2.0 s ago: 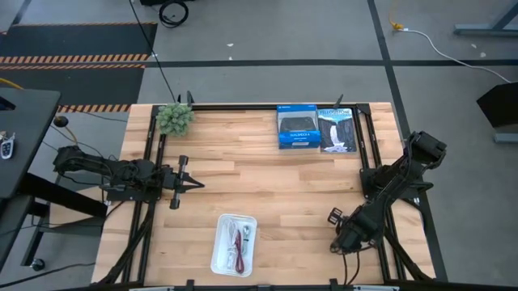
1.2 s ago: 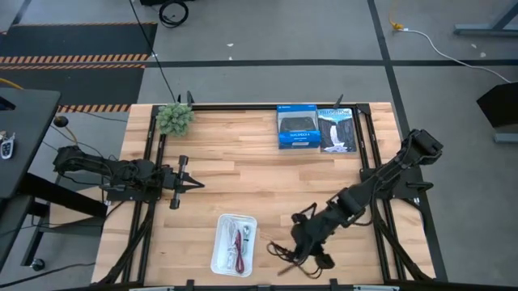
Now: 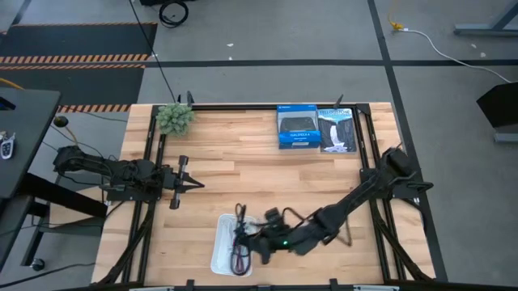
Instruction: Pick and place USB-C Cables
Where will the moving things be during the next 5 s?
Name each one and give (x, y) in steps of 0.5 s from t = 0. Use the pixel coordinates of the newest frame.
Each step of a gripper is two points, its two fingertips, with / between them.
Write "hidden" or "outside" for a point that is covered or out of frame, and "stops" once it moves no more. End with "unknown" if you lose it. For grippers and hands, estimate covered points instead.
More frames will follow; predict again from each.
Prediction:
black coiled cable: (240, 241) (230, 249) (227, 245) (231, 240) (234, 242) (238, 244) (241, 246) stops
robot's right gripper: (239, 240)/(240, 239) (226, 250)/(228, 249) (231, 246)/(233, 244) (234, 242)/(236, 240) (240, 247)/(242, 246) (240, 245)/(244, 243) (238, 248)/(245, 243) (242, 247)/(249, 240) (254, 233)/(260, 224) (262, 213)/(266, 205) (281, 174)/(285, 167)

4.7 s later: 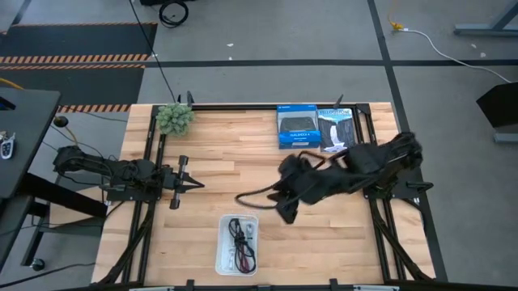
robot's right gripper: (268, 198)/(272, 190) (290, 161)/(294, 153) (312, 138)/(315, 131) (322, 129)/(324, 123) (305, 153)/(304, 149) (323, 154)/(321, 152) (331, 156)/(329, 154) (339, 157)/(338, 156) (345, 157)/(344, 157) (342, 161)/(342, 161) (342, 162)/(342, 162)

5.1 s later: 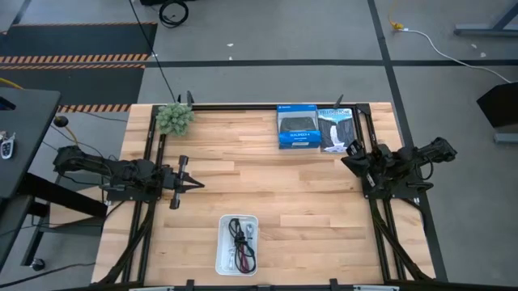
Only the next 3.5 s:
robot's right gripper: (341, 160)/(341, 159) (326, 171)/(326, 171) stops

